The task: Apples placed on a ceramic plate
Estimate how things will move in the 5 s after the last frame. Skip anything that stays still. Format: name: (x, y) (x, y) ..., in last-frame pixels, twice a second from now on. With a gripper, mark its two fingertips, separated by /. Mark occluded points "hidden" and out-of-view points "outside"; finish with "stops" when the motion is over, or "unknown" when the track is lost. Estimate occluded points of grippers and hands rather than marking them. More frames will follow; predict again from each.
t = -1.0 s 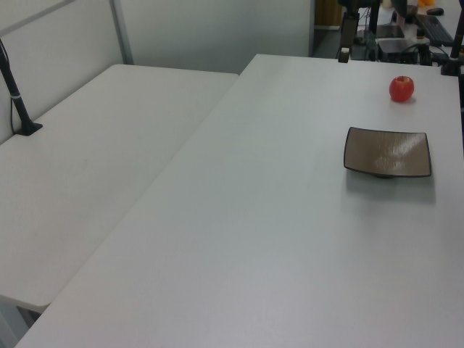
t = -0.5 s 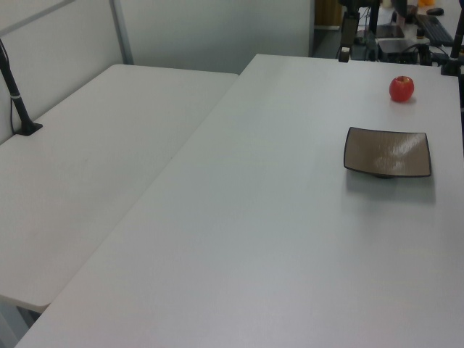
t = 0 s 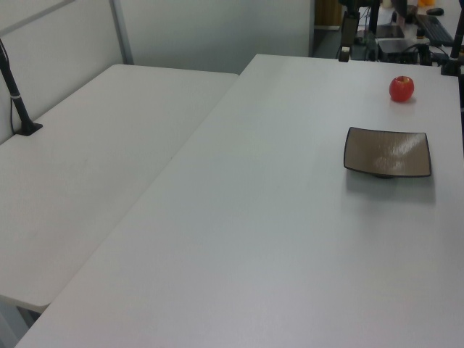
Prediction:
gripper: (346, 49)/(343, 61) (348, 49)/(357, 61) (359, 47)/(371, 57) (377, 40)/(388, 49) (394, 17)/(402, 28) (401, 24)/(407, 37) (398, 55)/(404, 68) (399, 71)/(405, 86) (396, 78)/(403, 94) (398, 84)/(406, 98) (398, 78)/(405, 90)

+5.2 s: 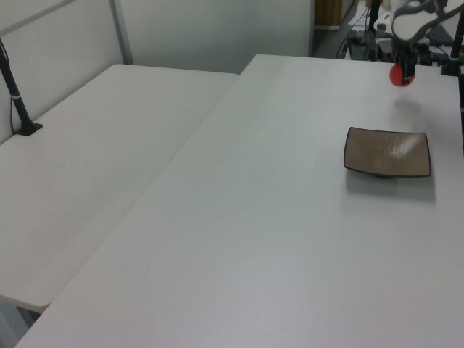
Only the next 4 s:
red apple: (402, 74) (393, 50) (393, 53) (392, 92) (387, 127) (385, 146) (384, 152) stops
gripper: (398, 69)/(405, 81) (388, 47)/(396, 57) (389, 53)/(396, 61) (389, 92)/(395, 102) (383, 125)/(389, 137) (380, 144)/(387, 156) (379, 143)/(387, 160) (367, 115)/(374, 132) (357, 53)/(358, 68)

